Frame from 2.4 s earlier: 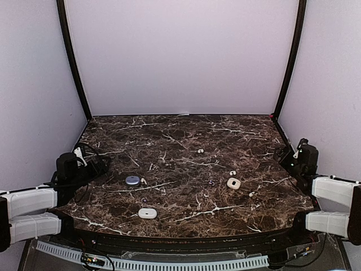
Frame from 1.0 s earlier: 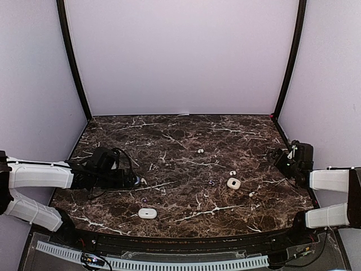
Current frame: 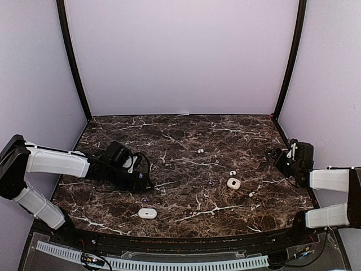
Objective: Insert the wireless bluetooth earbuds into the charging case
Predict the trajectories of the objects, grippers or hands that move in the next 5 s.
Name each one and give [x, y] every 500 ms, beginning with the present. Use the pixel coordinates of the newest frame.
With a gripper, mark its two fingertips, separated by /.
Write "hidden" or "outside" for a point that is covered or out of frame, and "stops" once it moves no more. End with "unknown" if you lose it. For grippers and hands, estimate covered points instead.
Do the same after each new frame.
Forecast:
purple charging case: [137, 178] [135, 179] [136, 180] [143, 180] [145, 180] [147, 180] [150, 179] [154, 176] [159, 172] [164, 173] [165, 175]
robot's left gripper: [135, 188]/[153, 189] [124, 177]/[143, 178] [126, 175]/[143, 175] [136, 182]/[151, 181] [138, 185]/[154, 185] [130, 186]/[151, 190] [135, 181]/[152, 185] [138, 179]/[151, 185] [155, 168]/[163, 180] [163, 166]/[169, 182] [164, 169]/[170, 185]
robot's right gripper: [266, 152]/[279, 163] [266, 152]/[278, 162] [266, 151]/[278, 162] [265, 152]/[277, 162] [264, 152]/[277, 162] [264, 151]/[276, 161] [264, 151]/[276, 161] [258, 150]/[269, 160] [210, 152]/[219, 153] [177, 169]/[187, 168] [167, 174]/[177, 173]

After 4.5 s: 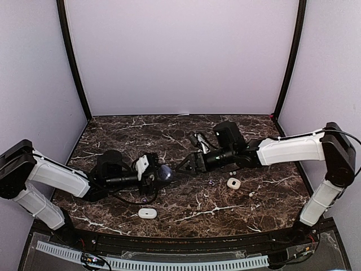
purple charging case: [164, 173] [165, 176] [163, 163] [168, 165] [174, 166] [177, 169] [177, 170] [181, 174] [187, 170] [182, 177] [176, 181]
robot's left gripper: [164, 167]/[169, 183] [164, 169]/[170, 185] [163, 160]/[166, 173] [172, 165]/[165, 165] [181, 172]/[170, 171] [183, 173]/[172, 172] [183, 175]/[173, 174] [179, 155]/[173, 161] [153, 159]/[160, 178] [164, 167]/[166, 186] [169, 180]/[169, 195]
robot's right gripper: [176, 171]/[186, 169] [167, 174]/[177, 173] [178, 171]/[186, 162] [198, 178]/[199, 152] [194, 178]/[190, 152] [183, 185]/[177, 163] [178, 178]/[175, 169] [181, 181]/[180, 172] [187, 175]/[188, 168] [183, 177]/[184, 170] [177, 186]/[177, 180]

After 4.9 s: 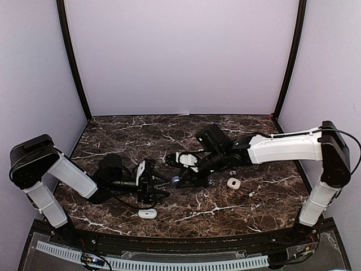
purple charging case: [177, 181] [172, 182] [171, 182] [174, 184] [175, 185] [175, 184] [169, 176] [163, 167] [155, 161] stops
robot's left gripper: [169, 180]/[169, 195] [169, 181]/[170, 192] [169, 183]/[170, 190] [170, 184]/[170, 190] [170, 186]/[170, 192] [170, 187]/[170, 193] [169, 185]/[169, 191] [156, 171]/[157, 177] [147, 163]/[149, 169] stops
robot's right gripper: [177, 186]/[177, 180] [173, 187]/[173, 181] [172, 188]/[172, 182] [179, 197]/[179, 184] [178, 190]/[179, 177] [184, 183]/[186, 171] [192, 177]/[195, 165] [203, 173]/[210, 165] [216, 174]/[223, 171] [216, 181]/[222, 179] [214, 182]/[219, 181]

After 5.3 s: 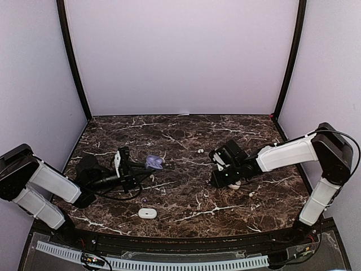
purple charging case: [154, 162] [154, 163] [155, 164] [156, 166] [158, 169] [160, 172] stops
robot's left gripper: [148, 167]/[150, 172] [149, 167]/[151, 172] [149, 168]/[151, 173] [149, 169]/[151, 175] [153, 175]/[154, 181] stops
robot's right gripper: [211, 182]/[217, 180] [209, 181]/[214, 179] [207, 179]/[211, 178] [206, 179]/[208, 179] [204, 172]/[207, 171] [209, 187]/[214, 182] [213, 171]/[220, 159] [213, 197]/[212, 189] [209, 197]/[207, 191] [207, 193]/[207, 186] [206, 188]/[205, 182]

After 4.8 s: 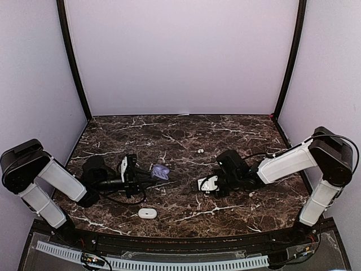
purple earbud: hidden hidden hidden hidden hidden [198, 175] [198, 175] [198, 175] [198, 175] [202, 176] [206, 177]
robot's right gripper: [205, 190]/[204, 183] [206, 187]/[205, 181] [204, 184]/[204, 179] [204, 182]/[204, 176] [204, 178]/[204, 178] [201, 175]/[201, 172] [191, 153]/[196, 149] [193, 162]/[201, 158] [194, 171]/[203, 166] [198, 173]/[205, 168] [206, 171]/[214, 167]

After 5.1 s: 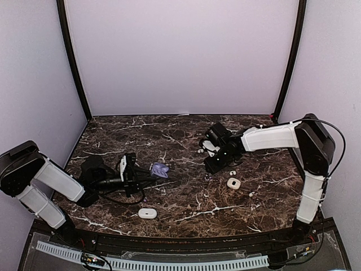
purple earbud: [207, 177] [207, 177] hidden hidden hidden hidden hidden [213, 175] [214, 174] [214, 174] hidden
robot's right gripper: [207, 170]/[215, 166] [208, 171]/[215, 166] [203, 178]/[209, 173] [202, 179]/[207, 176] [201, 180]/[206, 176] [205, 178]/[210, 175] [209, 175]/[213, 172] [214, 175]/[218, 172] [216, 173]/[221, 170] [217, 172]/[222, 169] [214, 173]/[221, 169]

